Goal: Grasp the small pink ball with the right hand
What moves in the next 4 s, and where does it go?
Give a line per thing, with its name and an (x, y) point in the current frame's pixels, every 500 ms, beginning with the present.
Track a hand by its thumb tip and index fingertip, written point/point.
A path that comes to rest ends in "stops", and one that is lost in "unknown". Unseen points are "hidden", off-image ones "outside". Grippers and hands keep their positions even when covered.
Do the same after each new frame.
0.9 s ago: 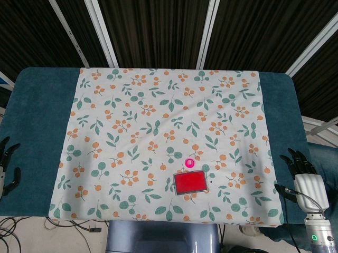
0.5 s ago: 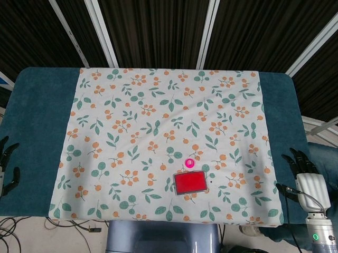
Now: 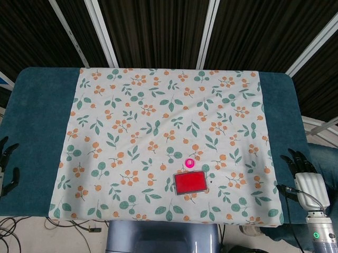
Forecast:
right robot hand: (277, 186)/(280, 155) (267, 187)/(268, 157) (239, 172)/(236, 146) (209, 168)/(204, 147) (195, 169)/(192, 153) (188, 168)/(187, 156) (185, 167)/(186, 157) (185, 165)/(186, 155) (185, 163)/(185, 153)

